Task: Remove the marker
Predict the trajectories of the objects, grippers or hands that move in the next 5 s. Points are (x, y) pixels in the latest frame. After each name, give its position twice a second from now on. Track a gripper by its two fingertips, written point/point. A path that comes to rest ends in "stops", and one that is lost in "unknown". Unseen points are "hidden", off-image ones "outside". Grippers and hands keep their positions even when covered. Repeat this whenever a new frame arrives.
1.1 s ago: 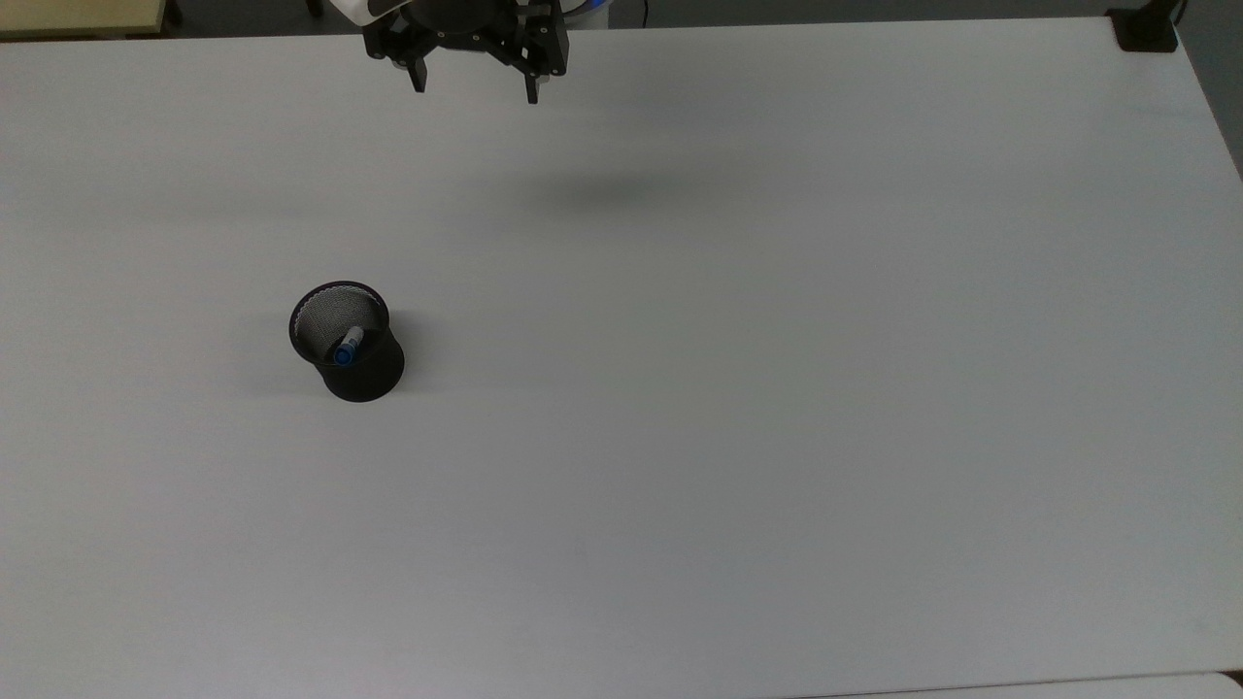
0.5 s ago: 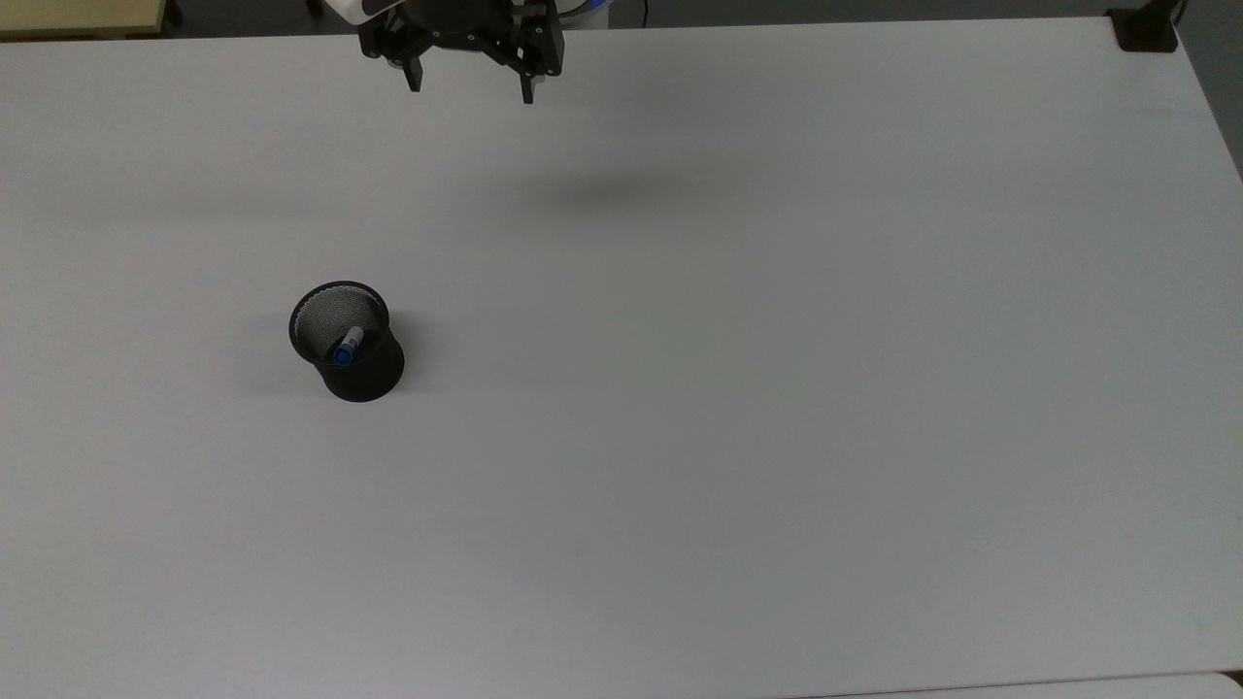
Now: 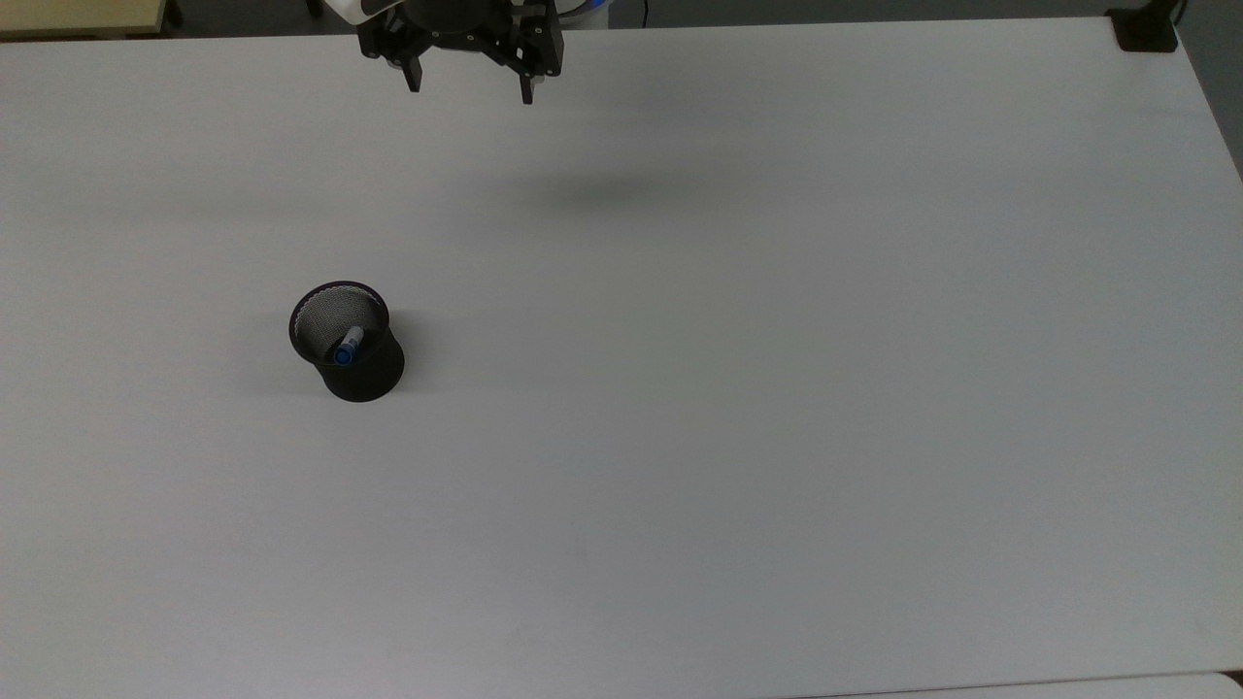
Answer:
blue and white marker: (350, 344) (350, 344) (350, 344) (350, 344) (350, 344) (343, 346) (324, 340) (308, 316) (378, 239) (443, 173) hidden
gripper: (422, 83)/(525, 93) (375, 131)/(481, 146) (291, 269)/(393, 290) (269, 341)/(351, 355) (279, 349)/(353, 361) (293, 359)/(350, 367) (312, 365)/(330, 367) (265, 320)/(285, 323) (375, 259)/(395, 260) (426, 206)/(442, 204) (370, 213)/(385, 211)

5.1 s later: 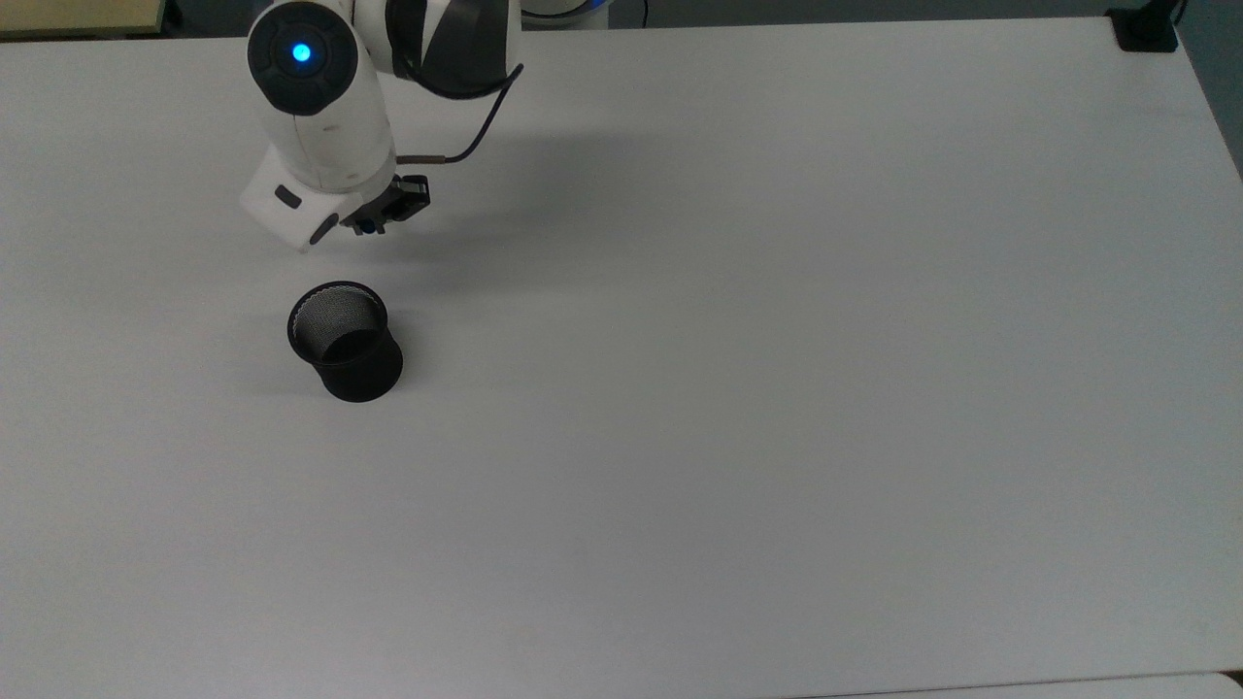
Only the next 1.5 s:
gripper: (364, 225)/(379, 224) (365, 249)/(384, 248) (338, 259)/(405, 258) (343, 176)/(441, 186)

